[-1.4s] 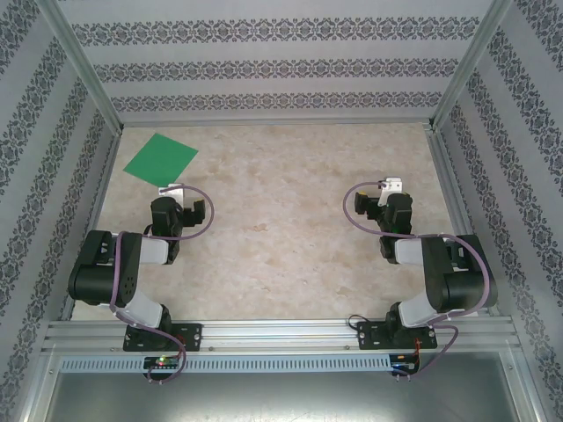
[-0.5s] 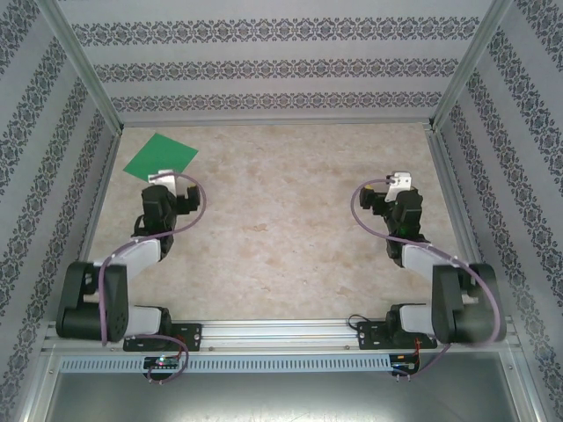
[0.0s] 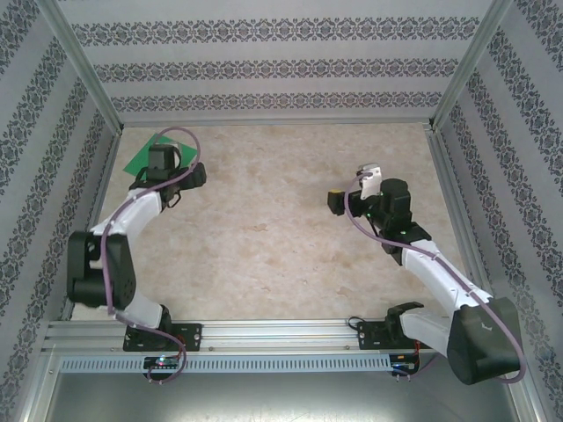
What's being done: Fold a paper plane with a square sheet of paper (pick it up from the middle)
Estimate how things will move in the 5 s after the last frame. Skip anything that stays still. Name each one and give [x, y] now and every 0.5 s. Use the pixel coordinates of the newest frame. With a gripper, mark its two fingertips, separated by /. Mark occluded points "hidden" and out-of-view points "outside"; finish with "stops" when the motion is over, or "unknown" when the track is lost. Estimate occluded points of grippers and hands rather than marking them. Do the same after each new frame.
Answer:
green square paper sheet: [161, 160] [161, 160] [161, 160] [168, 165] [186, 178] [212, 192] [241, 204] [264, 214] [281, 222] stops
robot's left gripper: [168, 176]/[198, 171] [157, 170]/[185, 164] [151, 170]/[177, 162] [154, 173]/[180, 164] [173, 188]/[200, 183] [200, 201]/[228, 200] [234, 213]/[262, 218] [262, 226]/[289, 236] [259, 223]/[288, 232] [257, 223]/[287, 220] [263, 219]/[292, 221]
robot's right gripper: [332, 191]/[359, 184] [293, 208]/[317, 196] [282, 203]/[306, 191] [288, 199]/[314, 188] [291, 202]/[317, 191] [300, 205]/[326, 196] [306, 207]/[332, 198] [329, 203]/[356, 198] [327, 208]/[353, 204] [323, 212]/[348, 208] [323, 213]/[348, 210]

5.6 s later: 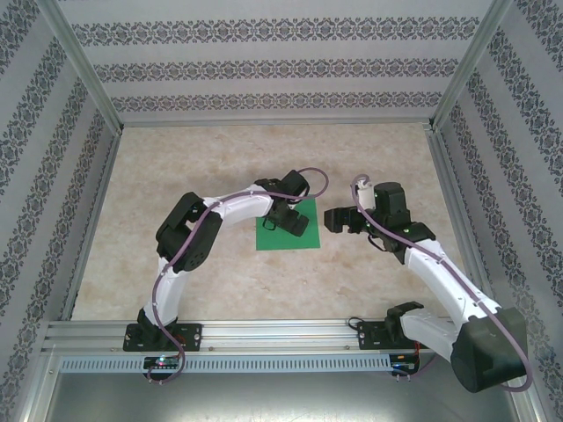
green square paper sheet: [287, 222] [287, 223] [287, 223] [287, 223] [287, 223] [287, 223] [287, 222] [286, 220] [280, 218] [267, 214] [277, 226]
robot's left gripper: [272, 217]/[297, 230] [274, 217]/[298, 231] [240, 217]/[268, 226] [220, 237]/[249, 241] [214, 238]/[243, 240] [216, 238]/[245, 239] [219, 240]/[247, 241] [220, 242]/[248, 242] [220, 243]/[248, 243] [215, 231]/[243, 229] [239, 236]/[261, 231]
robot's right gripper: [326, 215]/[352, 211] [323, 219]/[349, 215] [302, 223]/[330, 221] [277, 221]/[307, 220] [273, 218]/[301, 218] [274, 219]/[302, 220] [275, 219]/[300, 219] [277, 217]/[296, 217] [278, 217]/[285, 217] [263, 207]/[267, 208] [279, 223]/[282, 225]

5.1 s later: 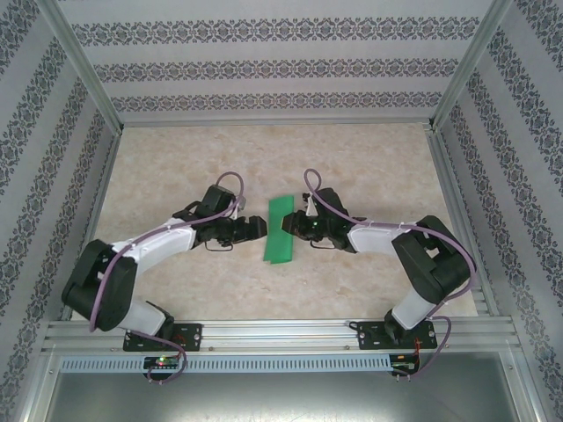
green square paper sheet: [280, 229] [288, 235] [291, 235] [295, 236] [297, 238] [299, 239] stops
robot's left gripper: [244, 237]/[266, 232] [271, 240]/[282, 238] [280, 244]/[288, 243] [284, 243]/[292, 242] [285, 243]/[293, 242] [285, 238]/[293, 238] [286, 237]/[293, 237] [288, 241]/[295, 240] [289, 238]/[297, 238] [285, 238]/[293, 238] [279, 235]/[290, 235]
robot's right gripper: [282, 225]/[286, 227] [290, 232]/[294, 234] [291, 234]/[296, 236] [299, 232]/[309, 235] [305, 236]/[312, 237] [306, 236]/[313, 237] [308, 237]/[316, 238] stops

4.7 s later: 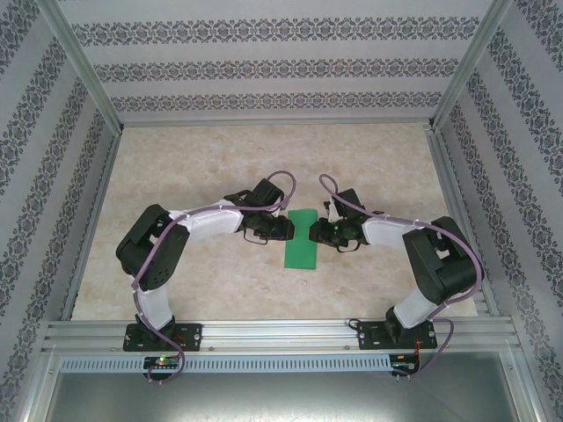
robot's left gripper: [282, 236]/[291, 236] [279, 234]/[290, 235] [279, 232]/[290, 232] [278, 232]/[289, 232] [276, 230]/[287, 230] [276, 231]/[287, 231] [279, 234]/[290, 234] [283, 234]/[293, 233] [286, 237]/[295, 237] [289, 243]/[295, 243] [291, 245]/[296, 245]

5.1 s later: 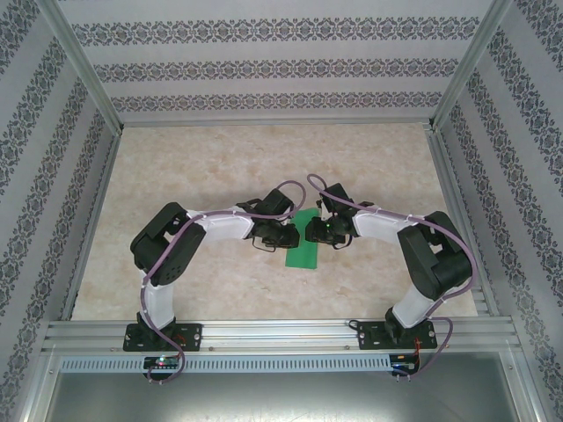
robot's right gripper: [309, 237]/[317, 239] [313, 234]/[317, 235] [311, 236]/[312, 236] [315, 237]/[315, 237] [310, 245]/[310, 245] [316, 252]/[316, 252] [313, 251]/[313, 251] [312, 261]/[312, 261] [321, 266]/[321, 266] [317, 237]/[317, 237] [317, 233]/[317, 233]

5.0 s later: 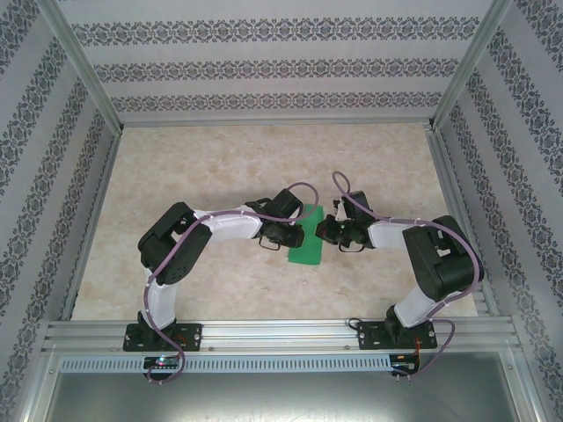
robot's right gripper: [317, 233]/[317, 233] [326, 228]/[326, 228] [313, 220]/[313, 220] [315, 222]/[315, 222] [322, 217]/[322, 217] [323, 207]/[323, 207] [317, 211]/[317, 211] [320, 209]/[320, 209] [329, 204]/[329, 204] [319, 219]/[319, 219] [312, 244]/[312, 244]

